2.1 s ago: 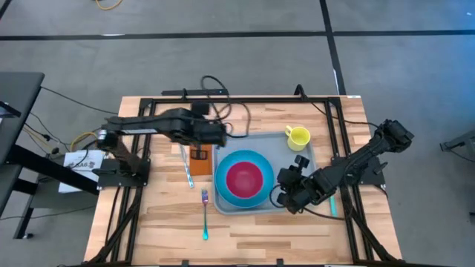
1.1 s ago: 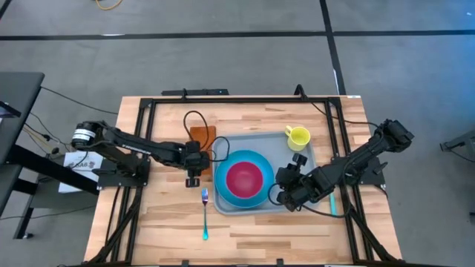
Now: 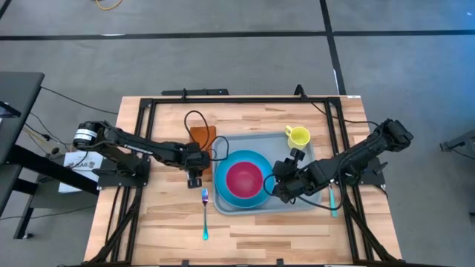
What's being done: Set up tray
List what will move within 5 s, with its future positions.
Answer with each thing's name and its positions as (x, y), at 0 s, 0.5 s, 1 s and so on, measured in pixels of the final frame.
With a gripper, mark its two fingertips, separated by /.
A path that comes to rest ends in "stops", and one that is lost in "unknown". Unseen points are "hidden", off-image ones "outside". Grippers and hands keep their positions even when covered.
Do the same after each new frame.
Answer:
orange napkin: (202, 151) (201, 151) (201, 152) (201, 152) (202, 150) (232, 131) (263, 134) (279, 140) (286, 157) (290, 178) (293, 189)
robot's left gripper: (202, 166)/(203, 171) (203, 171)/(203, 176) (202, 172)/(202, 177) (203, 172)/(203, 173) (204, 153)/(204, 153) (222, 119)/(222, 119) (261, 119)/(261, 119) (274, 135)/(274, 135) (284, 176)/(284, 177) (288, 191)/(288, 192) (290, 199)/(290, 200)
robot's right gripper: (275, 170)/(278, 165) (275, 170)/(277, 165) (275, 171)/(277, 165) (273, 171)/(276, 165) (269, 172)/(272, 167) (280, 171)/(283, 164) (292, 177)/(295, 170) (302, 187)/(304, 179) (305, 192)/(307, 184) stops

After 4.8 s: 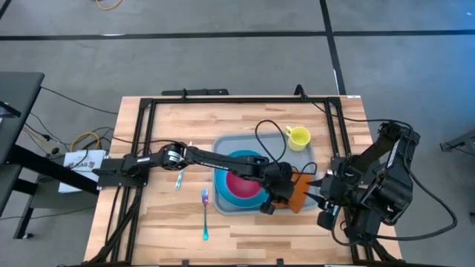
orange napkin: (292, 191) (292, 191) (291, 194) (291, 194) (290, 194) (290, 194) (291, 187) (291, 179) (289, 171) stops
robot's left gripper: (288, 203)/(287, 204) (289, 198)/(287, 202) (283, 189)/(281, 196) (251, 134)/(251, 142) (234, 127)/(236, 135) (233, 130)/(234, 138) (233, 131)/(234, 139) stops
robot's right gripper: (305, 192)/(307, 184) (305, 193)/(307, 185) (308, 198)/(311, 191) (302, 191)/(306, 187) (302, 185)/(307, 183) (292, 181)/(297, 179) (296, 177)/(301, 175) (294, 166)/(298, 163) (287, 157)/(291, 153) (285, 158)/(287, 153) (283, 178)/(287, 174)

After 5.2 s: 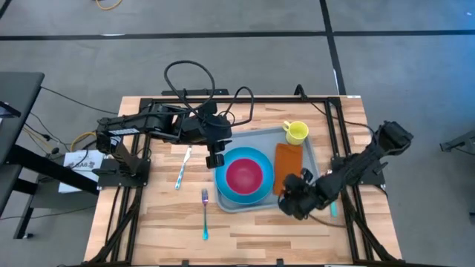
robot's left gripper: (230, 133)/(231, 141) (230, 133)/(231, 141) (230, 133)/(231, 141) (230, 133)/(231, 141) (230, 133)/(231, 141) (230, 133)/(231, 141) (230, 133)/(231, 141) (227, 133)/(229, 140) (208, 139)/(210, 146) (172, 135)/(176, 141) (196, 178)/(197, 183)
robot's right gripper: (281, 190)/(285, 185) (288, 191)/(291, 186) (299, 189)/(303, 184) (306, 187)/(309, 183) (304, 185)/(309, 181) (301, 187)/(305, 183) (306, 185)/(310, 181) (292, 190)/(296, 185) (303, 183)/(308, 179) (311, 194)/(315, 190) (304, 189)/(309, 185)

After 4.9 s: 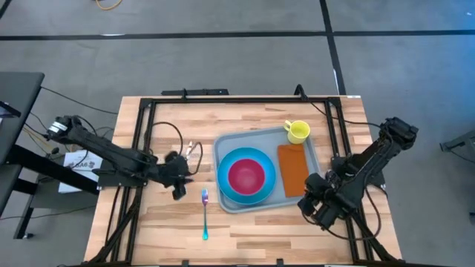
spoon with teal handle: (332, 193) (332, 193) (332, 193) (332, 193) (332, 193) (332, 193) (332, 193) (328, 190) (311, 174) (301, 169) (298, 169)
robot's left gripper: (192, 174)/(193, 179) (199, 179)/(200, 184) (205, 172)/(207, 178) (206, 172)/(207, 178) (208, 167)/(210, 173) (209, 169)/(210, 175) stops
robot's right gripper: (306, 191)/(310, 186) (303, 191)/(307, 187) (326, 203)/(331, 199) (332, 199)/(338, 197) (329, 196)/(335, 195) (330, 191)/(336, 190) (331, 191)/(333, 191) (332, 193)/(333, 193) (310, 171)/(311, 171) (298, 163)/(299, 163) (295, 168)/(298, 167)

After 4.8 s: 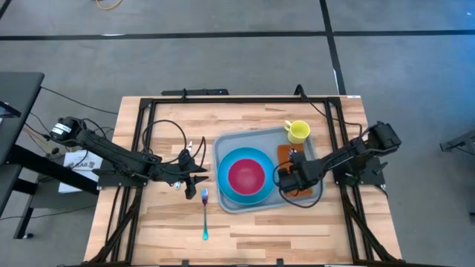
iridescent fork: (205, 214) (205, 214) (205, 214) (205, 214) (205, 214) (205, 215) (206, 219) (213, 215) (228, 203) (236, 196) (238, 194)
robot's left gripper: (208, 171)/(209, 177) (208, 171)/(209, 177) (206, 176)/(207, 182) (198, 183)/(199, 189) (205, 186)/(205, 192) (204, 190)/(204, 195) (207, 196)/(206, 198) (214, 200)/(214, 200) (229, 189)/(229, 189) (233, 184)/(233, 184) (237, 184)/(237, 184)
robot's right gripper: (296, 167)/(298, 167) (292, 169)/(298, 167) (281, 169)/(289, 165) (275, 170)/(283, 165) (275, 170)/(283, 165) (275, 170)/(283, 165) (276, 170)/(283, 165) (269, 180)/(276, 174) (251, 196)/(256, 187) (234, 195)/(237, 186) (232, 195)/(234, 188)

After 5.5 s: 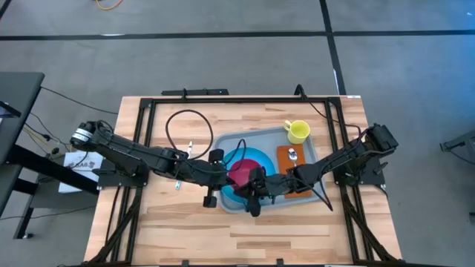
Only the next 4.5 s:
iridescent fork: (240, 193) (245, 194) (258, 190) (292, 175) (288, 173) (283, 172) stops
robot's left gripper: (235, 183)/(235, 183) (235, 183)/(235, 186) (231, 173)/(230, 177) (227, 171)/(227, 176) stops
robot's right gripper: (234, 193)/(234, 192) (235, 193)/(235, 192) (253, 189)/(253, 188) (290, 172)/(290, 172) (285, 165)/(286, 165) (286, 165)/(288, 164) (281, 169)/(284, 166) (277, 170)/(280, 167) stops

